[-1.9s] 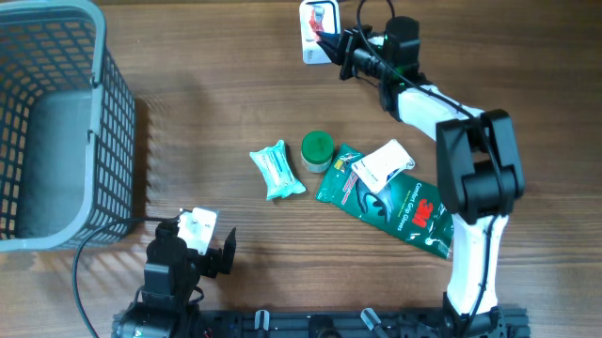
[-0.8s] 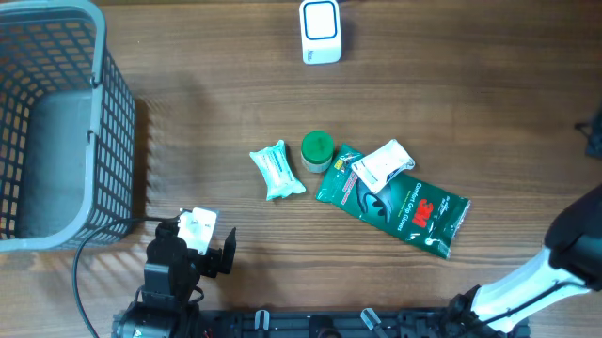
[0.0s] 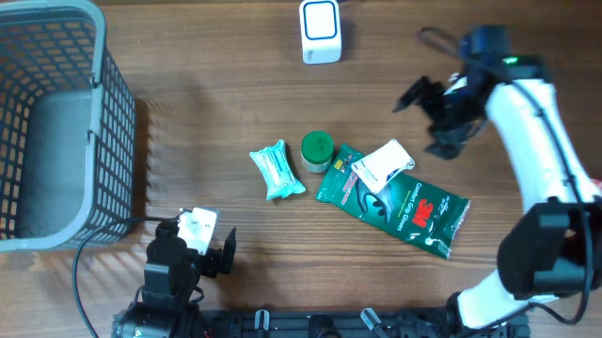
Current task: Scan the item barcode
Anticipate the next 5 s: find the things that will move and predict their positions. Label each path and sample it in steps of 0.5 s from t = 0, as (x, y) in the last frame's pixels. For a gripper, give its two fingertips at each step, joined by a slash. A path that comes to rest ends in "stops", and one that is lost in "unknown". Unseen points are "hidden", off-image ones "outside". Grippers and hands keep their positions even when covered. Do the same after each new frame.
white pouch: (383, 165) (383, 165) (377, 137) (345, 124) (339, 86) (334, 49) (330, 21) (549, 36) (596, 157) stops
right gripper: (396, 108)/(428, 150) (373, 131)/(411, 169) (379, 114)/(391, 126) (334, 93)/(334, 100) (325, 62)/(328, 69) (316, 32)/(321, 38) (309, 8)/(317, 14) outside (538, 81)/(559, 110) (407, 113)/(436, 142) (298, 142)/(340, 162)

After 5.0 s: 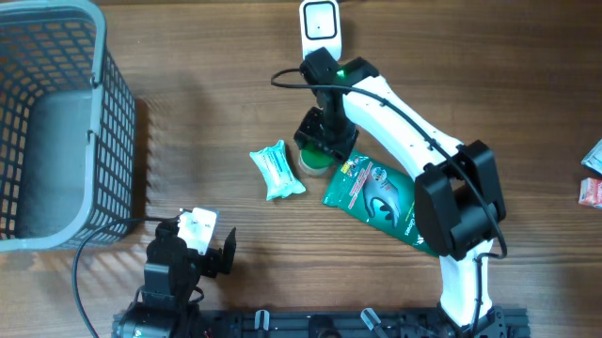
jar with green lid: (315, 158) (306, 145) (305, 145) (310, 149) (316, 154) (311, 156) (326, 145) (324, 154) (324, 107) (322, 94) (324, 94)
right gripper: (298, 142)/(340, 162) (297, 125)/(337, 139) (302, 110)/(317, 154) (292, 123)/(332, 148) (294, 126)/(338, 156) (304, 134)/(323, 170) (313, 129)/(348, 156) (304, 144)/(349, 164) (308, 90)/(345, 98) (304, 77)/(341, 88) (309, 89)/(340, 97)

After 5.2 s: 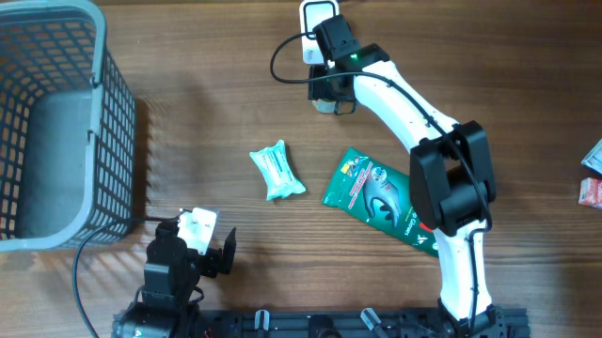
jar with green lid: (325, 95) (338, 120) (347, 138) (347, 138) (338, 135) (333, 127) (332, 126) (326, 111) (320, 95) hidden hidden
right gripper: (312, 96)/(340, 101) (304, 95)/(338, 120) (314, 117)/(358, 125) (327, 129)/(364, 137) (314, 111)/(359, 143) (316, 119)/(359, 120) (317, 130)/(351, 127) (311, 116)/(343, 116) (304, 92)/(334, 97) (293, 7)/(322, 5) (301, 24)/(328, 24)

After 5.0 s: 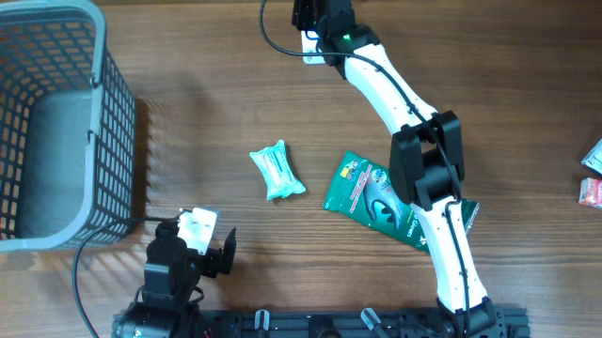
teal wipes pack: (277, 170) (277, 170) (277, 170) (277, 170) (277, 170) (285, 180) (298, 165) (323, 164) (328, 132) (326, 86) (323, 38)
right gripper: (297, 23)/(324, 23) (445, 19)/(470, 39) (391, 67)/(422, 79) (337, 115)/(373, 120) (283, 163)/(325, 160) (288, 176)/(299, 178) (307, 159)/(311, 167) (323, 160)/(328, 166) (337, 121)/(346, 130) (335, 77)/(344, 85) (328, 36)/(336, 40)

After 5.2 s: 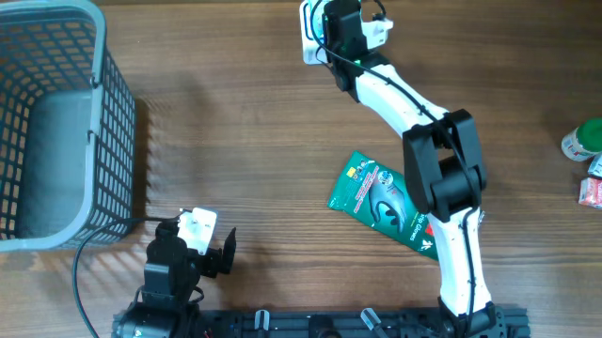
teal wipes pack: (322, 19) (399, 54) (475, 90) (552, 125) stops
green 3M gloves package: (405, 209) (405, 209) (405, 209) (405, 209) (405, 209) (412, 205) (402, 198) (378, 193) (348, 192) (317, 193) (286, 194)
right gripper: (325, 19)/(333, 23) (334, 90)/(347, 79) (342, 160)/(362, 136) (350, 231)/(376, 192) (366, 244)/(389, 211) (372, 232)/(399, 209) (370, 212)/(395, 200) (368, 197)/(382, 194) (343, 196)/(353, 198) (312, 199)/(318, 204) (281, 202)/(284, 209)

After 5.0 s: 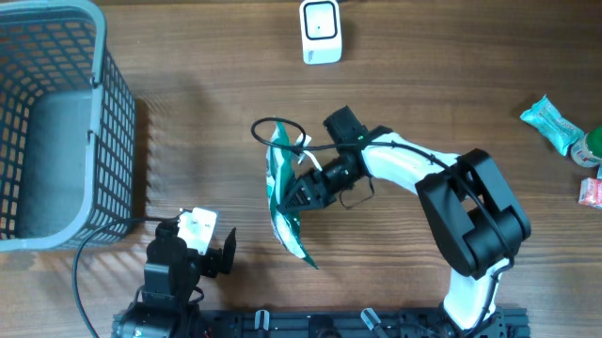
green 3M gloves package: (286, 194) (271, 208) (256, 223) (265, 221) (290, 208) (310, 198) (309, 200) (307, 203) (305, 207) (300, 183) (322, 146)
right gripper: (281, 202)/(284, 209) (271, 210)/(275, 216) (260, 219)/(266, 222) (274, 214)/(283, 217) (304, 200)/(318, 206) (325, 189)/(341, 196) (318, 186)/(328, 194) (316, 183)/(324, 192) (314, 179)/(321, 189) (309, 166)/(318, 176) (320, 141)/(325, 151)

